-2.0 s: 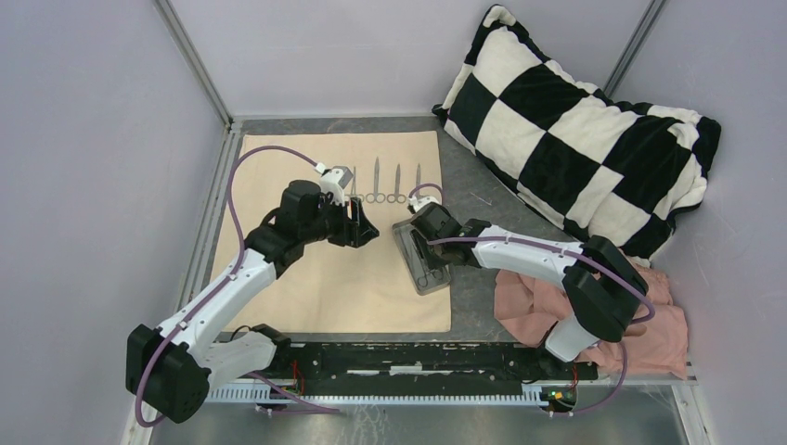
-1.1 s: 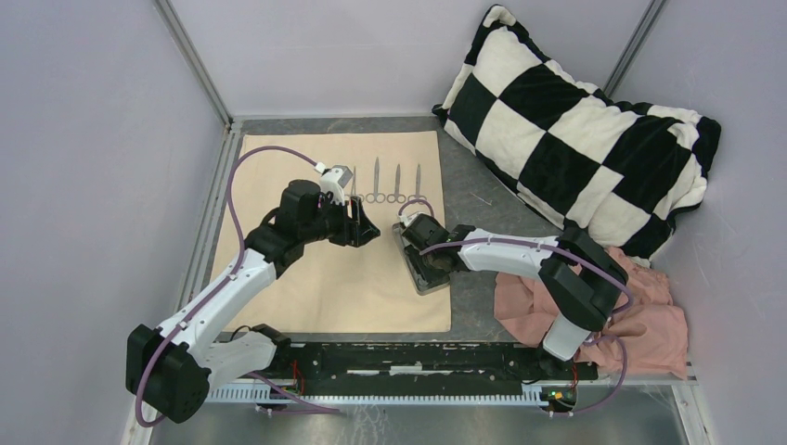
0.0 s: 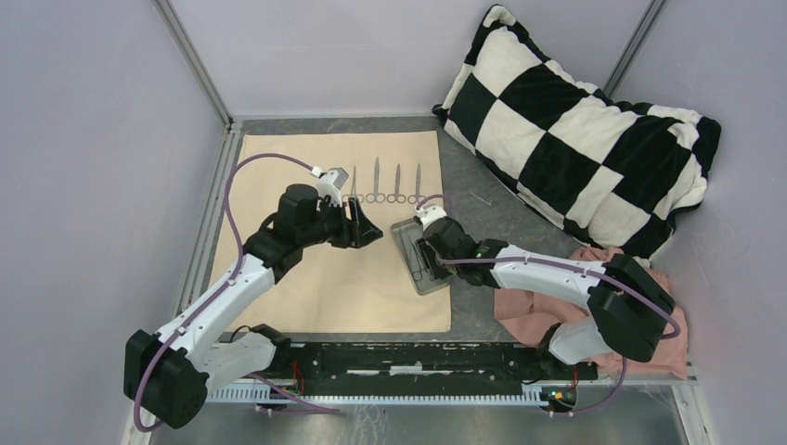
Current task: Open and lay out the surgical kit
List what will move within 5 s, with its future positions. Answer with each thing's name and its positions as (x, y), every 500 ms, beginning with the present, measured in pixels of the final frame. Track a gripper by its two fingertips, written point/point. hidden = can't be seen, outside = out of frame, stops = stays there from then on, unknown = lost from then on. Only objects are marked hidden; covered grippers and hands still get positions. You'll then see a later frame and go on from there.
robot's right gripper: (426, 267)/(436, 262) (407, 258)/(421, 251) (414, 263)/(424, 258) (413, 262)/(422, 257) (417, 257)/(423, 254) (416, 261)/(423, 257) (421, 258)/(421, 258) (422, 253)/(425, 252) (415, 251)/(423, 248) (415, 248)/(422, 246) (415, 243)/(419, 241)

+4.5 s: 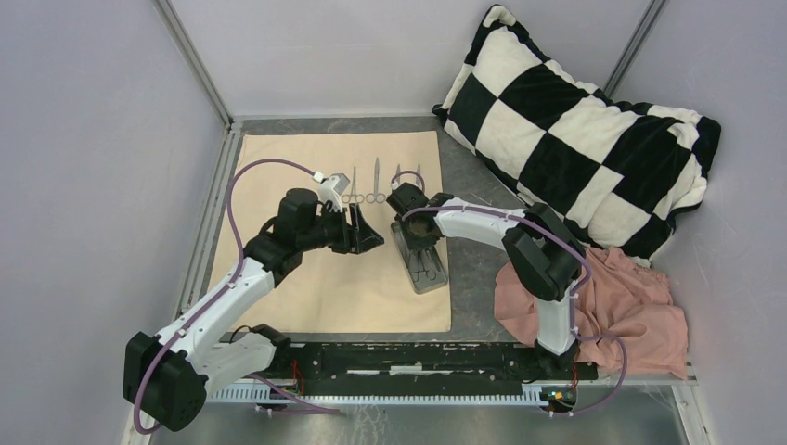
robot's left gripper: (367, 238)/(383, 240) (366, 238)/(382, 240) (365, 239)/(381, 242) (377, 249)/(390, 248) (403, 254)/(409, 254) (401, 243)/(410, 242) (375, 233)/(391, 235) (360, 234)/(377, 240) (358, 236)/(376, 242) stops
robot's right gripper: (415, 249)/(422, 246) (415, 243)/(419, 241) (417, 242)/(417, 242) (415, 237)/(415, 237) (414, 231)/(414, 231) (414, 236)/(421, 233) (410, 242)/(418, 238) stops

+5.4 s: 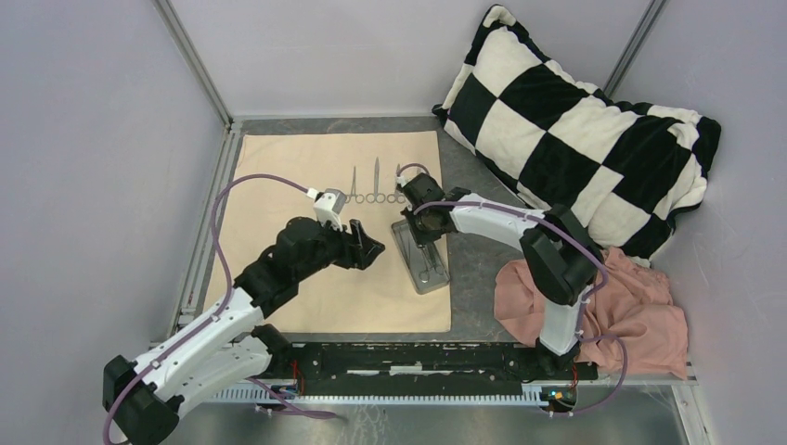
ring-handled steel forceps: (427, 263) (428, 254) (426, 249) (422, 247) (419, 244) (415, 238) (415, 228) (414, 218) (410, 226) (408, 233) (412, 241)
robot's left gripper: (363, 240)/(383, 245) (394, 248)/(407, 248) (406, 252)/(419, 252) (402, 248)/(416, 246) (376, 237)/(393, 236) (369, 243)/(387, 242) (367, 245)/(386, 244) (371, 238)/(389, 238) (395, 244)/(406, 244) (407, 249)/(407, 249) (411, 257)/(411, 257)
robot's right gripper: (420, 242)/(420, 242) (422, 230)/(422, 230) (420, 219)/(420, 219) (416, 226)/(421, 224) (411, 238)/(420, 228) (398, 235)/(404, 227) (402, 234)/(403, 233) (407, 217)/(407, 217) (407, 217)/(407, 217) (403, 215)/(410, 214) (408, 221)/(410, 218)

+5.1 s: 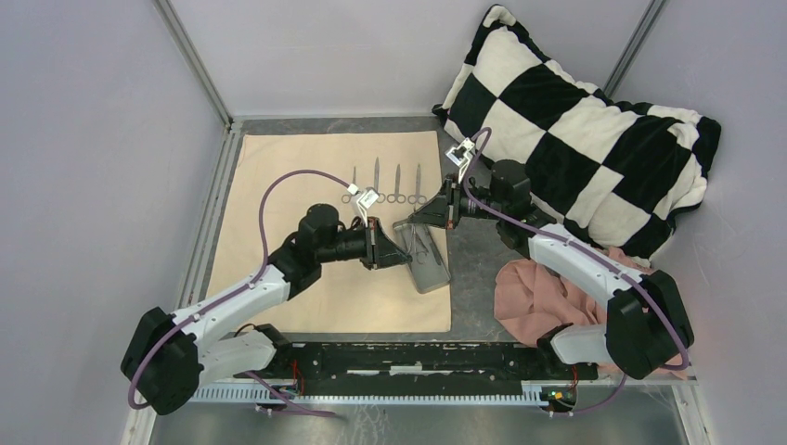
ring-handled steel forceps: (413, 243) (415, 241) (414, 239) (411, 240) (399, 234) (372, 216) (344, 198) (330, 188) stops
robot's left gripper: (411, 257)/(411, 257) (389, 234)/(406, 235) (404, 229)/(420, 232) (413, 227)/(419, 228) (409, 225)/(409, 225) (327, 190)/(327, 190) (332, 176)/(332, 176) (334, 178)/(334, 178) (335, 180)/(335, 180) (329, 180)/(338, 181) (325, 179)/(339, 179)
robot's right gripper: (409, 219)/(409, 219) (416, 217)/(416, 217) (417, 215)/(417, 215) (416, 217)/(416, 217) (411, 214)/(423, 212) (428, 218)/(452, 209) (428, 221)/(452, 210) (427, 222)/(451, 211) (427, 222)/(450, 212) (427, 224)/(450, 214) (409, 239)/(429, 226)

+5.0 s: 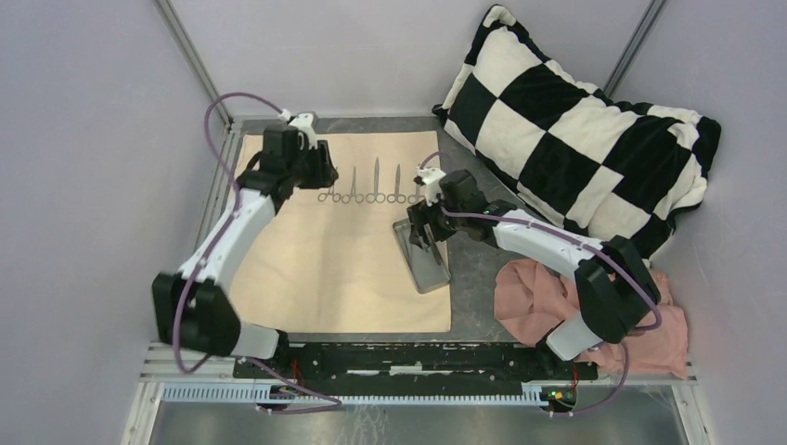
short steel tweezers: (421, 240) (421, 240) (421, 240) (420, 237) (418, 230) (404, 227) (368, 212) (317, 190) (313, 190) hidden hidden
robot's left gripper: (323, 176)/(338, 176) (334, 212)/(348, 213) (336, 210)/(349, 212) (352, 211)/(363, 210) (401, 224)/(414, 222) (407, 219)/(411, 218) (369, 190)/(369, 190) (318, 182)/(318, 182) (319, 180)/(319, 180) (314, 179)/(321, 179) (307, 170)/(320, 170)
robot's right gripper: (412, 239)/(433, 226) (416, 232)/(423, 228) (417, 234)/(421, 232) (424, 236)/(424, 236) (415, 235)/(415, 235) (408, 229)/(408, 229) (421, 229)/(438, 220) (426, 232)/(442, 223) (425, 234)/(440, 226) (425, 237)/(439, 228) (422, 245)/(438, 235)

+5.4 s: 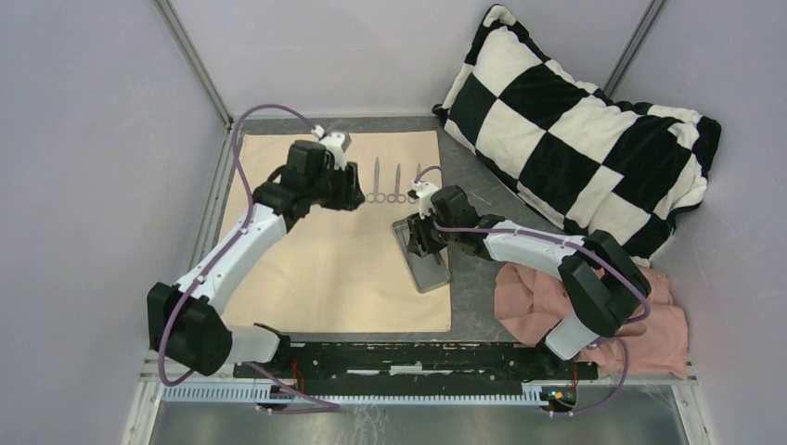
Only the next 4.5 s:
long thin steel tweezers: (407, 246) (407, 246) (411, 238) (412, 225) (393, 196) (392, 195) (333, 188) (313, 187) (307, 188) (303, 189)
robot's left gripper: (346, 195)/(362, 197) (343, 220)/(359, 222) (341, 222)/(358, 225) (359, 219)/(374, 222) (388, 197)/(392, 203) (397, 200)/(397, 200) (343, 165)/(343, 165) (304, 177)/(304, 177) (302, 183)/(302, 183) (303, 185)/(305, 185)
robot's right gripper: (408, 248)/(418, 242) (409, 258)/(415, 255) (415, 253)/(417, 252) (420, 240)/(420, 240) (400, 215)/(400, 215) (396, 215)/(396, 215) (407, 236)/(426, 223) (420, 244)/(441, 230) stops

